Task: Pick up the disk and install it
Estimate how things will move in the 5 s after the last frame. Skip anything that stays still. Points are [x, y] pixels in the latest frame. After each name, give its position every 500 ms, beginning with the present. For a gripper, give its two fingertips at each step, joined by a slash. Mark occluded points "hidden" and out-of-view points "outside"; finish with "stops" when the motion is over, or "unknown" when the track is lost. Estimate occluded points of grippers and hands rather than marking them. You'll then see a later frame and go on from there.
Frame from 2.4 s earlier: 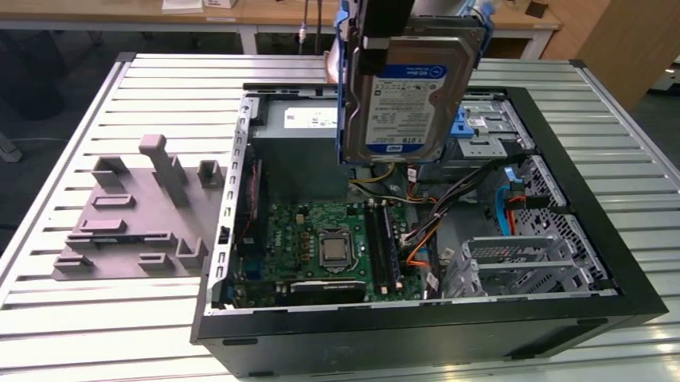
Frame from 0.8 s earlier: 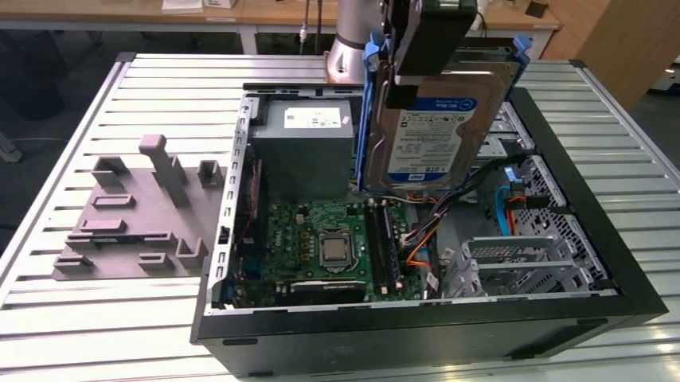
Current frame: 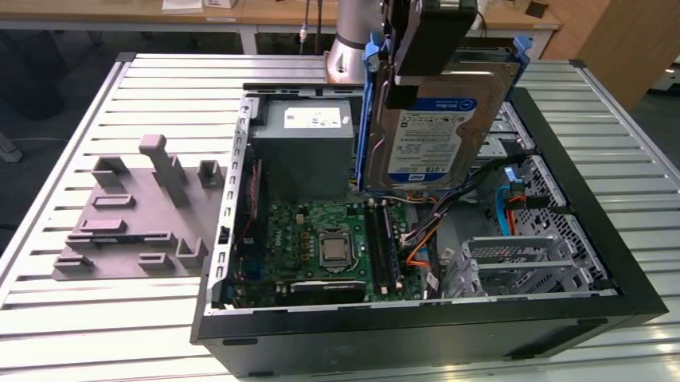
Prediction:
hard disk in blue caddy: [438, 120] [441, 123] [445, 126] [448, 128] [452, 132] [456, 137] [463, 146] [469, 155] [479, 160] [490, 164] [501, 168]
gripper: [390, 83]/[394, 104] [391, 85]/[395, 106] [394, 87]/[398, 109] [400, 90]/[405, 111] [402, 96]/[407, 118] [407, 97]/[413, 120] [411, 107]/[417, 130] [418, 119]/[425, 144] [434, 125]/[441, 149] [437, 136]/[445, 161] [448, 143]/[457, 168]

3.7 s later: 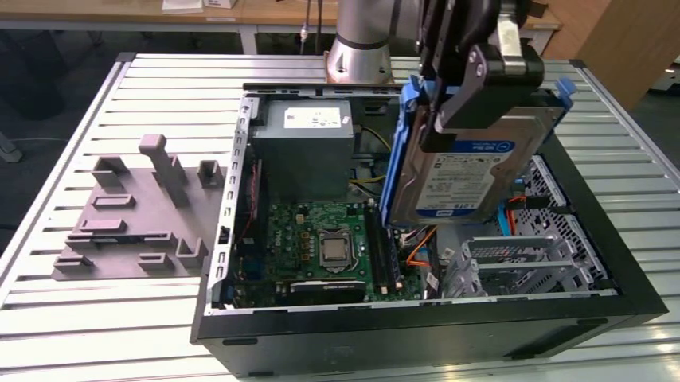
hard disk in blue caddy: [472, 158] [483, 162] [494, 166] [506, 170] [517, 174] [530, 175] [539, 176] [543, 179] [552, 184] [558, 188] [559, 191]
gripper: [424, 122]/[431, 146] [436, 129]/[444, 154] [439, 140]/[447, 165] [457, 144]/[466, 169] [481, 146]/[491, 171] [502, 147]/[514, 171] [504, 147]/[516, 172] [510, 153]/[522, 178] [522, 157]/[535, 182] [529, 160]/[542, 185] [530, 163]/[543, 188]

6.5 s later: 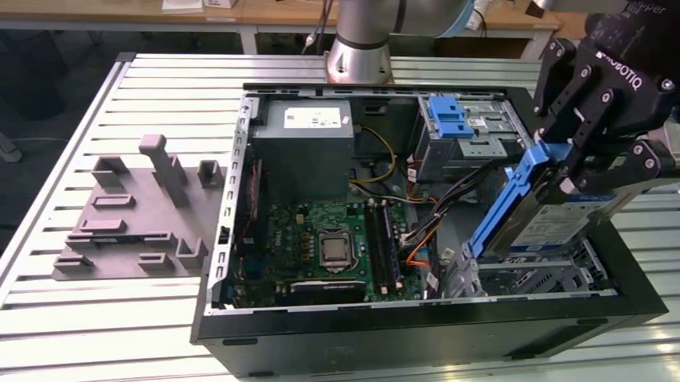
hard disk in blue caddy: [561, 201] [559, 204] [557, 206] [555, 210] [552, 214] [549, 217] [540, 228] [530, 240] [520, 253] [510, 265] [509, 267]
gripper: [533, 174]/[546, 199] [531, 177]/[544, 202] [529, 180]/[541, 205] [526, 184]/[538, 209] [523, 189]/[535, 213] [521, 192]/[532, 217] [518, 196]/[530, 220] [517, 198]/[528, 223] [517, 198]/[528, 223] [516, 197]/[528, 225] [512, 200]/[526, 230]

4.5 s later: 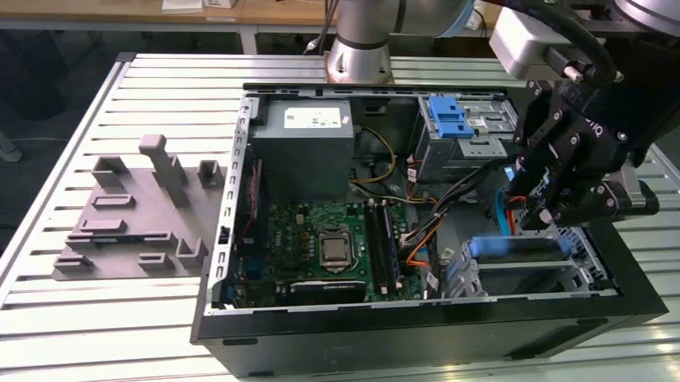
gripper: [516, 197]/[528, 225] [512, 200]/[526, 230] [510, 209]/[519, 231] [513, 217]/[515, 223] [514, 220]/[514, 220] [514, 220]/[514, 221] [514, 220]/[514, 221] [518, 220]/[518, 221] [531, 220]/[531, 220] [543, 219]/[543, 220] [546, 217]/[546, 218]

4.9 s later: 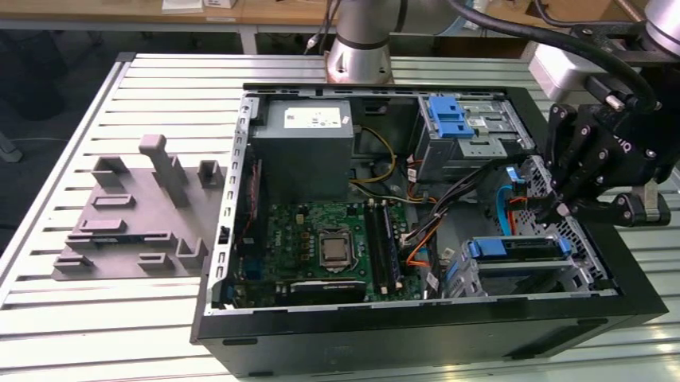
gripper: [546, 218]/[546, 219] [546, 212]/[547, 212] [550, 208]/[550, 208] [554, 208]/[555, 208] [555, 204]/[555, 204] [547, 197]/[547, 197] [547, 198]/[547, 198] [546, 199]/[547, 199] [542, 199]/[542, 200] [537, 197]/[540, 202] [535, 194]/[539, 202]

